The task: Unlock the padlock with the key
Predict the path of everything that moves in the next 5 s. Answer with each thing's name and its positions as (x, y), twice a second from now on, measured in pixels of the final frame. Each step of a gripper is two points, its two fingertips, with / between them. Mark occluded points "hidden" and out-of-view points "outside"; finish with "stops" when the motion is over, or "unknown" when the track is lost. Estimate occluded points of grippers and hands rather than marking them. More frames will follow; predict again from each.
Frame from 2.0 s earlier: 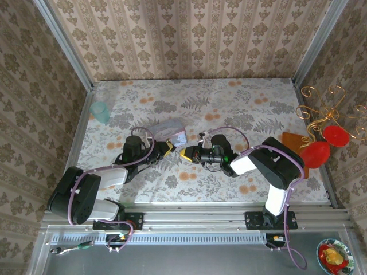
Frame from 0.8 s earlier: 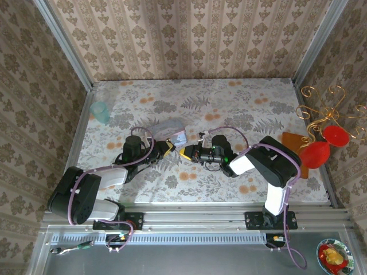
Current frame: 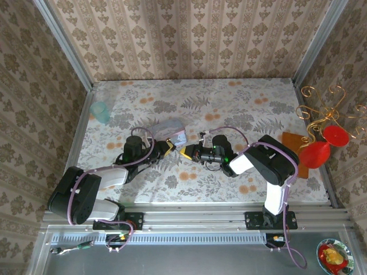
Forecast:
small silver key: (178, 151) (178, 151) (177, 151) (177, 151) (178, 153) (178, 157) (178, 160) (178, 160) hidden hidden hidden
robot's left gripper: (172, 147)/(172, 146) (172, 147)/(172, 146) (172, 146)/(173, 145) (173, 147)/(173, 146) (175, 148)/(175, 147) (175, 145)/(175, 145) (173, 149)/(174, 148) (169, 150)/(177, 152) (177, 154)/(184, 159) (176, 159)/(181, 162) (177, 161)/(178, 161)
robot's right gripper: (182, 151)/(182, 151) (182, 150)/(182, 151) (181, 150)/(181, 151) (180, 151)/(180, 151) (183, 148)/(184, 149) (186, 152)/(187, 153) (192, 159)/(195, 160) (195, 155)/(199, 156) (205, 154)/(209, 155) (210, 153)/(215, 155) (210, 154)/(214, 155)

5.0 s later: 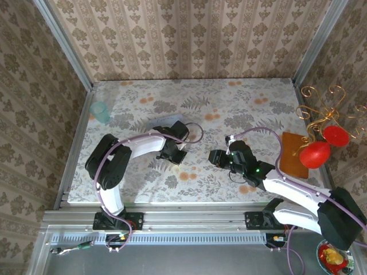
small silver key: hidden (189, 147) (191, 140) (193, 139) (193, 141) (194, 145) (193, 147) (193, 149) (192, 150) (191, 150) (189, 147)
robot's left gripper: (177, 161)/(178, 161) (186, 154)/(186, 154) (192, 142)/(193, 142) (194, 143)/(194, 143) (197, 145)/(197, 145) (197, 147)/(197, 147) (197, 152)/(197, 152) (196, 153)/(196, 153) (186, 148)/(189, 152) (192, 152)/(193, 156) (192, 151)/(192, 152)
robot's right gripper: (210, 154)/(214, 155) (201, 152)/(205, 153) (196, 145)/(199, 145) (195, 139)/(196, 138) (195, 139)/(196, 139) (195, 141)/(196, 140) (192, 145)/(194, 144) (194, 146)/(194, 146) (194, 143)/(194, 143) (189, 145)/(189, 145) (188, 146)/(189, 145)

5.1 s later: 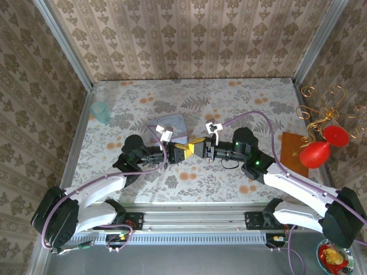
small silver key: (189, 147) (188, 142) (187, 137) (187, 133) (186, 132) (186, 133) (186, 135) (185, 136) (186, 137) (189, 138) (194, 145)
robot's left gripper: (192, 151)/(192, 151) (191, 146)/(191, 147) (188, 137)/(188, 138) (189, 136)/(189, 136) (189, 136)/(189, 136) (187, 132)/(187, 133) (186, 131)/(186, 132) (187, 132)/(187, 132) (185, 130)/(185, 131) (168, 127)/(173, 126) (165, 151)/(174, 152)
robot's right gripper: (188, 145)/(188, 145) (189, 141)/(192, 139) (192, 137)/(193, 136) (191, 136)/(192, 135) (191, 135)/(191, 135) (189, 139)/(190, 139) (189, 140)/(189, 139) (187, 141)/(188, 140) (187, 140)/(187, 140) (193, 141)/(193, 141) (197, 148)/(197, 148)

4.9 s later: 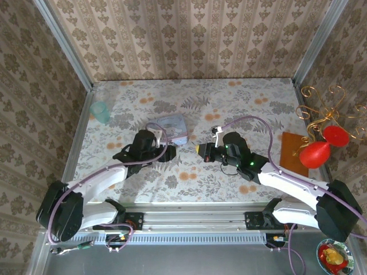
pale blue tin box: (168, 131) (168, 130) (167, 129) (166, 129) (170, 132) (174, 133) (177, 131) stops
small dark padlock: hidden (171, 150) hidden hidden hidden (177, 150) (180, 148) stops
small silver key: (194, 145) (194, 146) (193, 146) (192, 147) (190, 154) (185, 157) (185, 152) stops
robot's left gripper: (166, 148)/(175, 149) (164, 154)/(174, 156) (167, 148)/(174, 148) (170, 146)/(172, 146) (174, 148)/(175, 148) (178, 147)/(179, 146) (181, 145)/(182, 144) stops
robot's right gripper: (197, 148)/(198, 148) (197, 148)/(197, 148) (196, 148)/(196, 148) (195, 147)/(195, 147) (193, 156)/(193, 156) (188, 158)/(188, 158) (189, 153)/(189, 153) stops

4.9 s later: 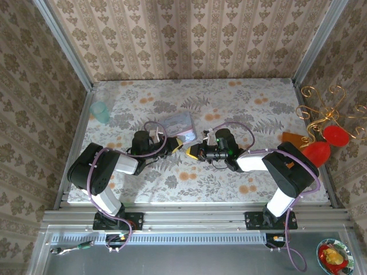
pale blue tin box: (178, 129) (180, 131) (180, 131) (181, 131) (183, 133) (184, 132) stops
small silver key: (183, 151) (184, 151) (185, 151) (185, 151) (187, 152) (190, 150) (189, 149) (190, 149) (191, 148) stops
robot's left gripper: (181, 144)/(182, 143) (182, 144)/(183, 143) (182, 145)/(182, 144) (182, 145)/(183, 144) (185, 146)/(185, 145) (186, 146)/(186, 145) (186, 143)/(187, 142) stops
robot's right gripper: (187, 153)/(187, 153) (187, 153)/(187, 153) (188, 153)/(188, 153) (187, 154)/(188, 154) (190, 154)/(190, 154) (193, 152)/(193, 152) (192, 150)/(192, 151) (193, 149)/(194, 150) stops

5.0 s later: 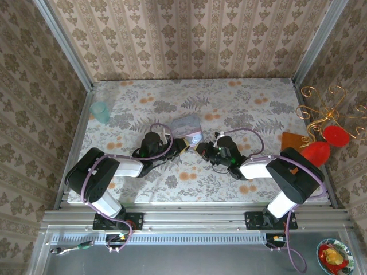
pale blue tin box: (186, 132) (184, 133) (183, 134) (183, 134) (183, 134) (183, 134) (182, 136) (179, 139) (179, 141) stops
small dark padlock: (187, 147) (186, 149) (185, 150) (185, 150) (186, 150) (186, 150) (184, 153) (179, 155) (177, 157) stops
robot's left gripper: (188, 145)/(189, 144) (187, 149)/(188, 147) (185, 146)/(186, 145) (185, 145)/(186, 143) (186, 145)/(187, 144) (187, 148)/(188, 147) (186, 150)/(187, 149) (179, 154)/(180, 152) (179, 154)/(180, 152) (178, 157)/(179, 155) (179, 157)/(180, 156)
robot's right gripper: (195, 148)/(195, 148) (190, 149)/(190, 149) (195, 150)/(198, 152) (192, 153)/(194, 155) (192, 152)/(193, 153) (191, 152)/(191, 153) (190, 153)/(191, 154) (187, 157)/(190, 155) (185, 170)/(188, 164) (181, 166)/(184, 160) (181, 164)/(184, 159)

